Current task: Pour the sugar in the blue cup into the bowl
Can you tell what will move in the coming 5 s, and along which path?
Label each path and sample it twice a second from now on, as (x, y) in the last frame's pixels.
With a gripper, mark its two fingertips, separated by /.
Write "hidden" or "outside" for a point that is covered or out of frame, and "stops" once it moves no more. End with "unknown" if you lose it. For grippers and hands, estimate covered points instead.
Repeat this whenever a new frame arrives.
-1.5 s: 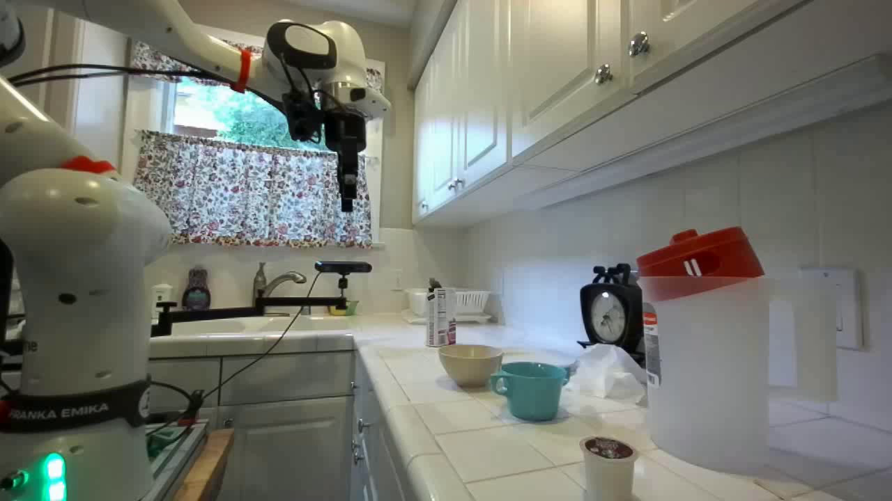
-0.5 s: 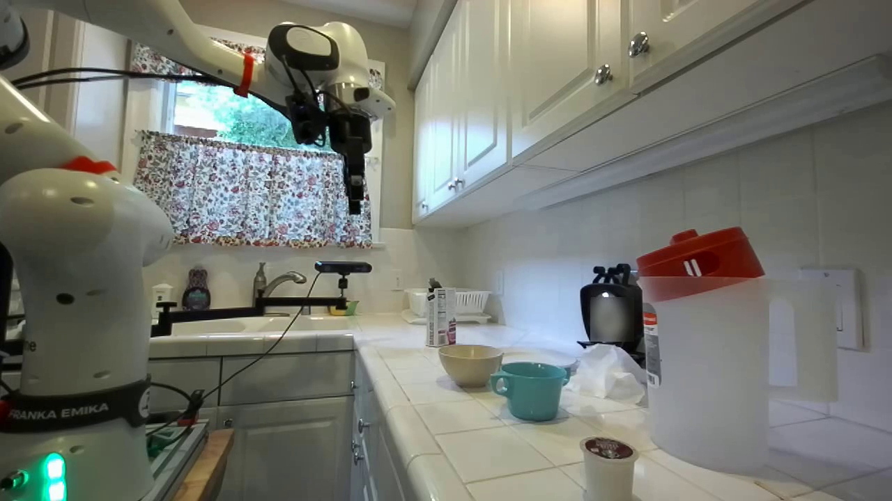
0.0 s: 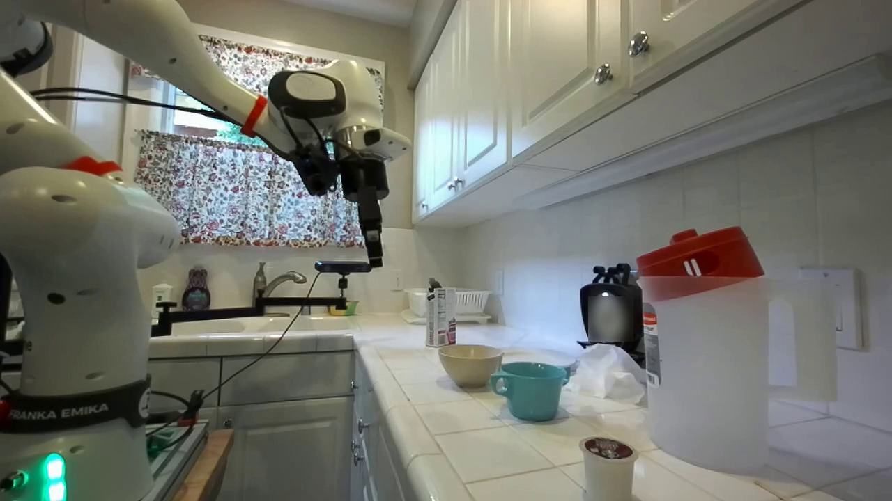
gripper: (378, 257)/(378, 267) (386, 264)/(385, 273) (424, 264)/(417, 270) (449, 307)/(435, 306) (463, 356)/(445, 348) (485, 391)/(458, 384) (486, 389)/(458, 382) (495, 379)/(468, 374) (501, 382)/(475, 374) (508, 386)/(481, 377) (509, 385)/(496, 381)

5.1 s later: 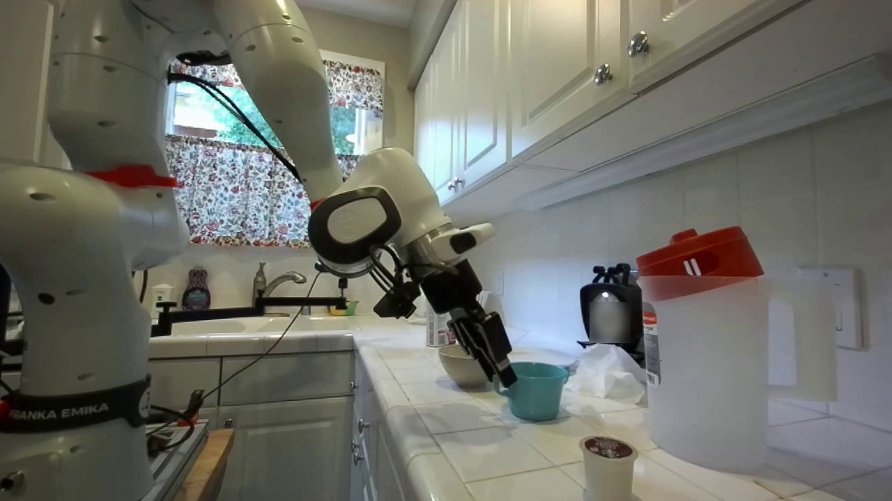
blue two-handled cup: (532, 390) (534, 390) (535, 390) (537, 390) (544, 388) (553, 366) (535, 336) (519, 325) (506, 321) (495, 317) (492, 317)
gripper: (511, 382)/(496, 378) (510, 379)/(497, 376) (505, 385)/(493, 382) (509, 382)/(499, 379) (508, 381)/(504, 380) (517, 360)/(513, 359) (507, 325)/(503, 326) (479, 305)/(475, 307) (473, 305)/(469, 308) (469, 300)/(465, 304) (467, 298)/(463, 302)

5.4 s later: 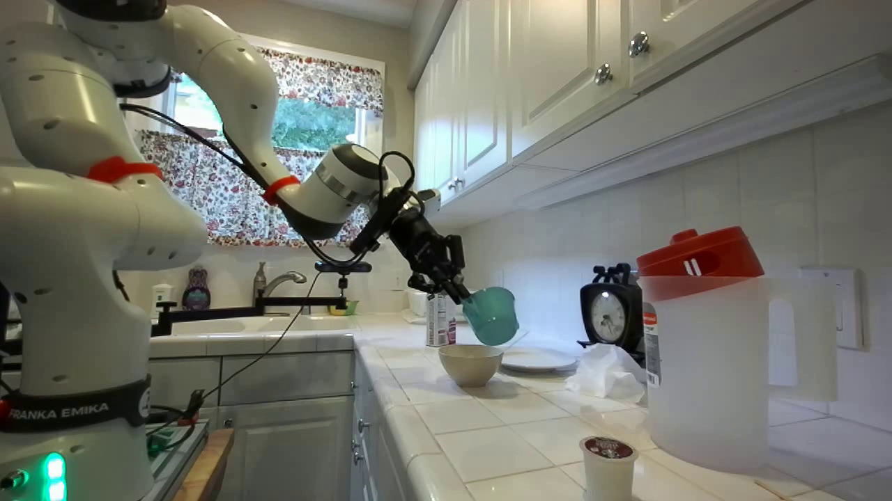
blue two-handled cup: (491, 316) (484, 319) (488, 301) (483, 302) (481, 302) (481, 294) (482, 290) (478, 291) (476, 290) (479, 294) (486, 298)
gripper: (467, 296)/(463, 300) (462, 297)/(457, 302) (462, 278)/(458, 284) (459, 281)/(455, 286) (458, 280)/(454, 286) (458, 272)/(454, 278) (460, 266)/(456, 271) (456, 266)/(452, 272) (453, 262)/(450, 268) (456, 266)/(452, 271) (466, 272)/(463, 277)

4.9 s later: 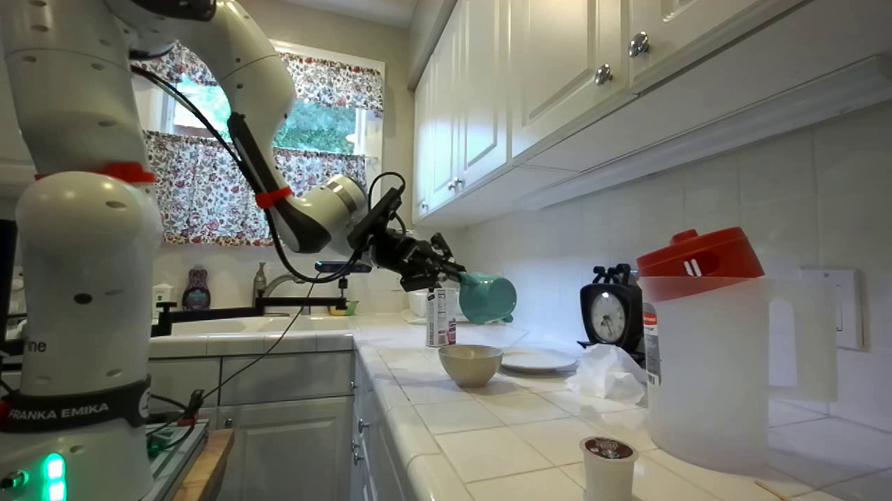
blue two-handled cup: (486, 298) (485, 298) (483, 296) (482, 294) (482, 291) (482, 289) (482, 284) stops
gripper: (465, 271)/(461, 276) (464, 273)/(461, 277) (460, 269)/(457, 273) (460, 266)/(457, 270) (459, 266)/(456, 270) (459, 261)/(456, 266) (458, 255)/(456, 260) stops

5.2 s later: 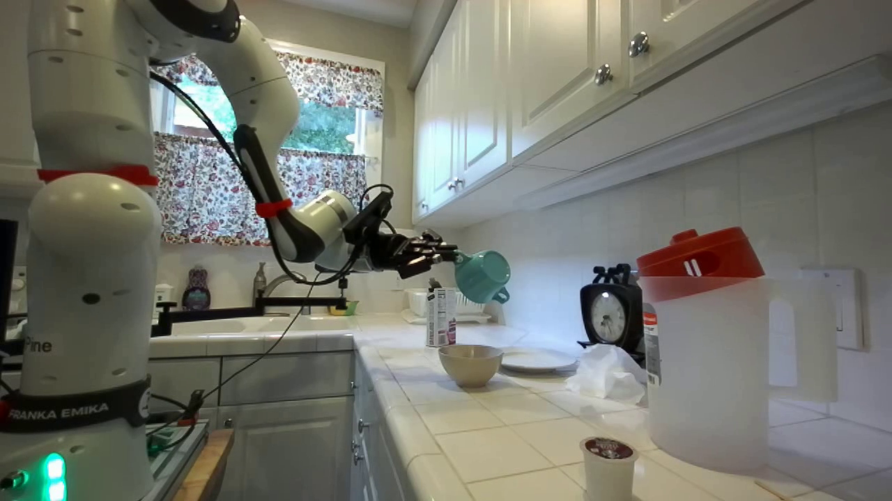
blue two-handled cup: (482, 277) (489, 273) (491, 277) (493, 288) (500, 295) (512, 297) (524, 300) (526, 326) (524, 358) (529, 380) (537, 389)
gripper: (457, 251)/(455, 255) (465, 244)/(462, 249) (468, 251)/(465, 256) (470, 272)/(466, 277) (476, 268)/(472, 273) (481, 276)/(477, 280) (493, 286)/(489, 289) (494, 315)/(489, 316) (489, 352)/(484, 352) (494, 370)/(489, 369) (510, 382)/(505, 381)

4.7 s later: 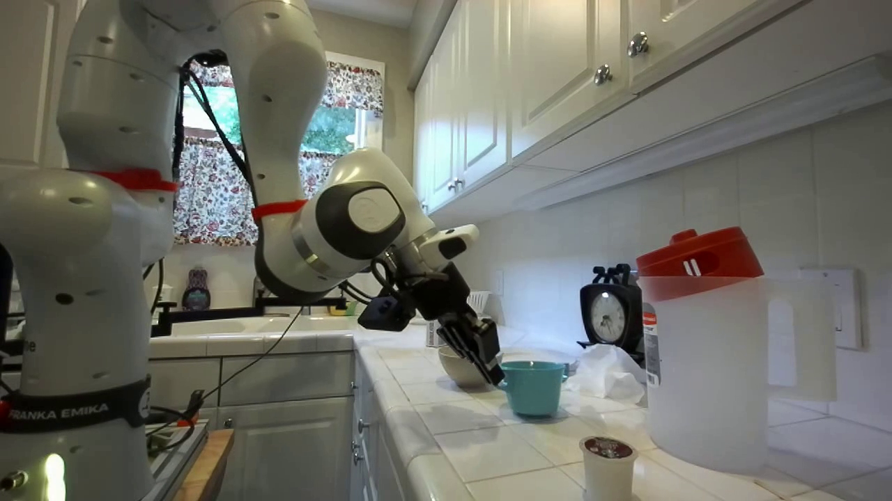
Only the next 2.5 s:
gripper: (498, 379)/(493, 378) (517, 378)/(508, 377) (535, 331)/(506, 333) (466, 339)/(446, 338) (441, 271)/(429, 279) (443, 284)/(431, 290)

